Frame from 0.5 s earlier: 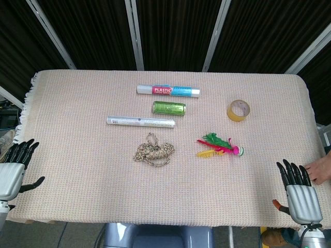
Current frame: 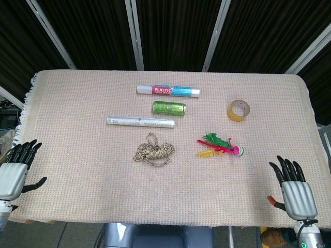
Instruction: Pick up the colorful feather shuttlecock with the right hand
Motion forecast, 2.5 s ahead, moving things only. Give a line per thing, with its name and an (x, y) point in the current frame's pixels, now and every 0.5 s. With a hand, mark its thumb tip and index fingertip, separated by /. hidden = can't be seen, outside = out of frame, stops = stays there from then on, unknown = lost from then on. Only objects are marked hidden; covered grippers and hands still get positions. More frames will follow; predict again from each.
colorful feather shuttlecock: (221, 147) (221, 147) (221, 147) (223, 148) (241, 141) (254, 142)
right robot hand: (268, 197)/(269, 163) (229, 174)/(224, 139) (222, 160)/(215, 132) (220, 151)/(213, 131) (243, 145)/(236, 117) (260, 148)/(261, 113)

